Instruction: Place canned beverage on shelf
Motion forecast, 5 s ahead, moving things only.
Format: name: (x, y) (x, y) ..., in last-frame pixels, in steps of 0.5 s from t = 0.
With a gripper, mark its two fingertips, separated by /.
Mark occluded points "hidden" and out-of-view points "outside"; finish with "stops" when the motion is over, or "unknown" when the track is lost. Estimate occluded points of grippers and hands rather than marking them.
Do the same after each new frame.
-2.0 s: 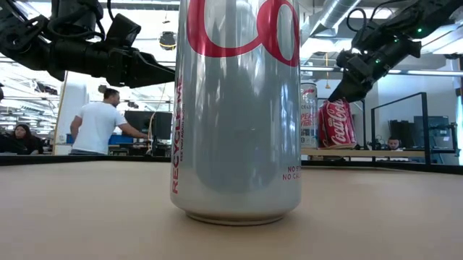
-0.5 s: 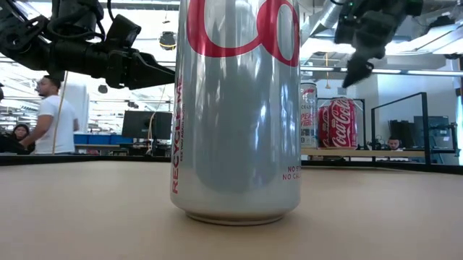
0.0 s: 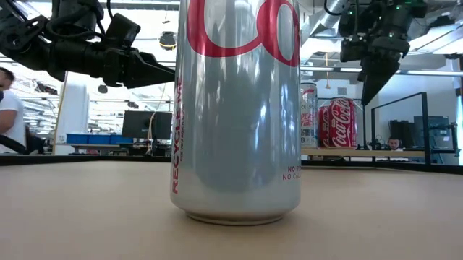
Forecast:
robot's right gripper: (364, 103)/(364, 104) (354, 104)/(354, 104) (355, 106)/(355, 107) (360, 114)/(360, 114) (333, 88)/(333, 88) (321, 97)/(321, 97) (323, 99)/(323, 99) (323, 100)/(324, 100) (325, 99)/(325, 99) (319, 66)/(319, 66) (308, 5)/(307, 6)

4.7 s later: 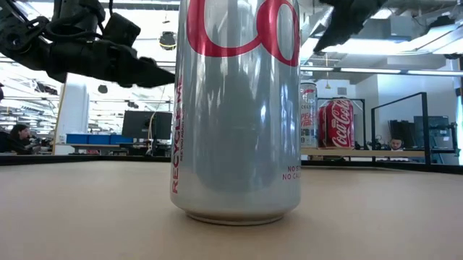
silver Diet Coke can: (237, 101) (237, 101) (237, 101) (237, 101) (237, 101) (237, 101) (236, 101) (236, 101) (265, 95) (314, 87) (363, 79)
robot's left gripper: (180, 79)/(170, 74) (178, 86)/(170, 67) (175, 80)/(161, 54) (173, 79)/(158, 51) (172, 77)/(153, 48) (172, 77)/(153, 48) (171, 79)/(152, 51) stops
robot's right gripper: (314, 51)/(314, 51) outside outside outside outside outside outside/(224, 35) outside/(227, 31) outside/(235, 20) outside (383, 18)/(366, 34)

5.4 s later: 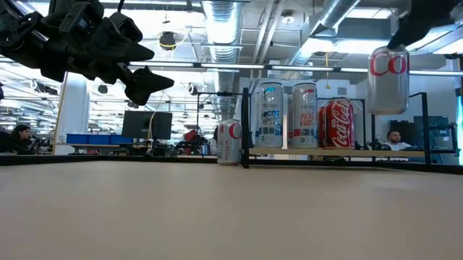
silver Diet Coke can: (389, 80) (387, 98) (383, 116) (378, 121) (380, 124) stops
robot's right gripper: (389, 47)/(384, 54) (381, 70)/(384, 71) (373, 89)/(381, 90) (369, 96)/(377, 98) (370, 100)/(376, 102) (369, 102)/(377, 104) (363, 87)/(372, 90) (387, 67)/(386, 74) (392, 96)/(392, 96) (385, 102)/(385, 102) (380, 103)/(380, 103)

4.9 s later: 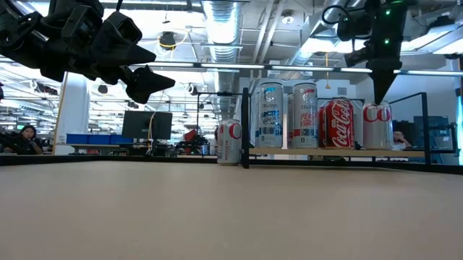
silver Diet Coke can: (378, 126) (378, 126) (375, 126) (372, 127) (367, 128) (364, 128) stops
robot's left gripper: (172, 80)/(155, 55) (172, 81)/(155, 55) (172, 81)/(155, 55) (172, 83)/(154, 58) (172, 83)/(154, 58) (172, 83)/(154, 58) (173, 84)/(157, 60) (194, 91)/(200, 82) (201, 106)/(212, 99) (202, 107)/(213, 102) (213, 98)/(225, 95)
robot's right gripper: (379, 103)/(379, 103) (383, 103)/(383, 103) (377, 112)/(377, 112) (387, 105)/(387, 105) (376, 111)/(377, 111) (371, 114)/(371, 114) (373, 113)/(374, 113) (367, 84)/(367, 84) (356, 84)/(356, 84) (348, 92)/(348, 92) (328, 95)/(328, 95)

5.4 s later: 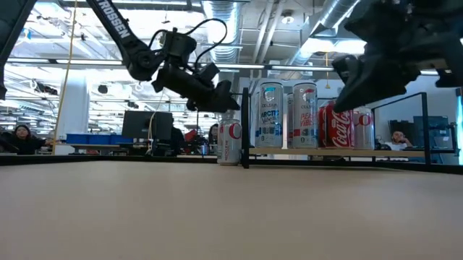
silver Diet Coke can: (229, 142) (229, 142) (229, 142) (229, 142) (229, 142) (229, 142) (229, 142) (228, 142) (215, 151) stops
robot's left gripper: (224, 112)/(237, 110) (223, 115)/(235, 114) (218, 123)/(230, 122) (223, 125)/(235, 124) (225, 122)/(237, 121) (225, 123)/(234, 122) (230, 122)/(234, 121) (229, 129)/(231, 129) (190, 118)/(190, 118) (211, 102)/(211, 102) (232, 135)/(232, 135)
robot's right gripper: (335, 110)/(334, 110) (329, 106)/(328, 106) (322, 109)/(321, 109) (322, 108)/(321, 108) (322, 108)/(322, 107) (321, 108)/(320, 108) (321, 108)/(320, 108) (321, 108)/(320, 108) (322, 109)/(321, 108) (317, 103)/(317, 102) (319, 105)/(318, 105)

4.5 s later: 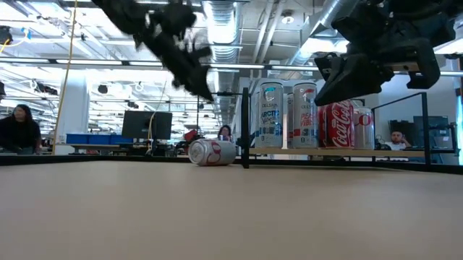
silver Diet Coke can: (212, 152) (216, 152) (215, 152) (171, 152) (111, 150) hidden hidden hidden hidden (0, 147) (43, 148)
robot's left gripper: (211, 102)/(211, 102) (232, 135)/(232, 135) (234, 144)/(234, 144) (213, 156)/(213, 156) (150, 112)/(150, 112) outside outside outside outside outside (126, 47)/(126, 47)
robot's right gripper: (317, 103)/(317, 102) (319, 105)/(318, 105) (321, 109)/(320, 109) (322, 110)/(321, 109) (328, 106)/(327, 106) (325, 98)/(324, 98) (309, 89)/(308, 88) (302, 87)/(301, 87) (299, 85)/(298, 84) (298, 84)/(298, 84) (231, 64)/(231, 64)

